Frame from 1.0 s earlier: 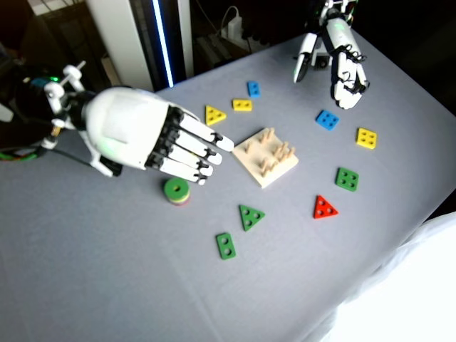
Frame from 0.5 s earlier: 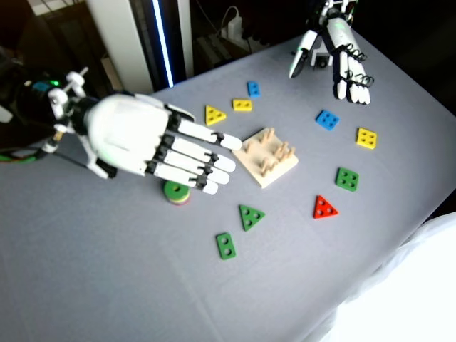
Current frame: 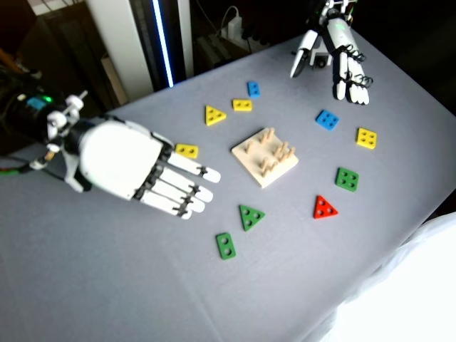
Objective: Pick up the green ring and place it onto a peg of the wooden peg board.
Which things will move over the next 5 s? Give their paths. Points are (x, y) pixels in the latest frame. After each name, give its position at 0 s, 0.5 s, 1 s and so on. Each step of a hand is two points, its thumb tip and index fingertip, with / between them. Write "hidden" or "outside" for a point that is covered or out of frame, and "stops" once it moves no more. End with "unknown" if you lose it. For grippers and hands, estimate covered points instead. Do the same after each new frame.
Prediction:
green-topped ring stack: hidden (177, 191) (177, 191) hidden hidden (140, 202) (140, 202) (140, 202) (138, 202) stops
left robot hand: (172, 146)/(218, 178) (155, 165)/(208, 193) (159, 174)/(205, 196) (161, 180)/(199, 194) (161, 178)/(197, 191) (162, 167)/(213, 188) (141, 172)/(194, 195) (125, 181)/(173, 204) (121, 187)/(159, 208) (124, 190)/(160, 207) (124, 191)/(154, 207)
right robot hand: (292, 76)/(340, 98) (291, 78)/(337, 100) (292, 78)/(336, 100) (293, 78)/(335, 101) (294, 78)/(334, 102) stops

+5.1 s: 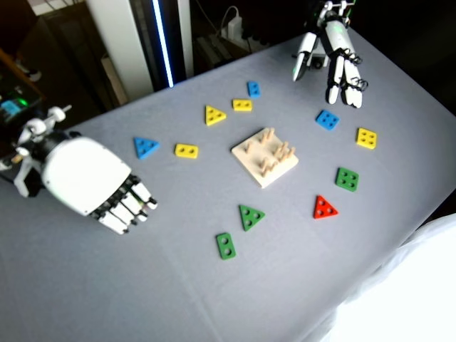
green-topped ring stack: (135, 200) hidden hidden hidden hidden hidden hidden hidden hidden hidden (252, 146)
left robot hand: (124, 192)/(153, 207) (167, 172)/(195, 183) (209, 153)/(236, 160) (229, 144)/(255, 148) (234, 140)/(259, 143) (239, 137)/(264, 138) (242, 135)/(266, 135) (242, 137)/(267, 136) (244, 135)/(269, 133) (244, 134)/(273, 133) (243, 128)/(285, 128)

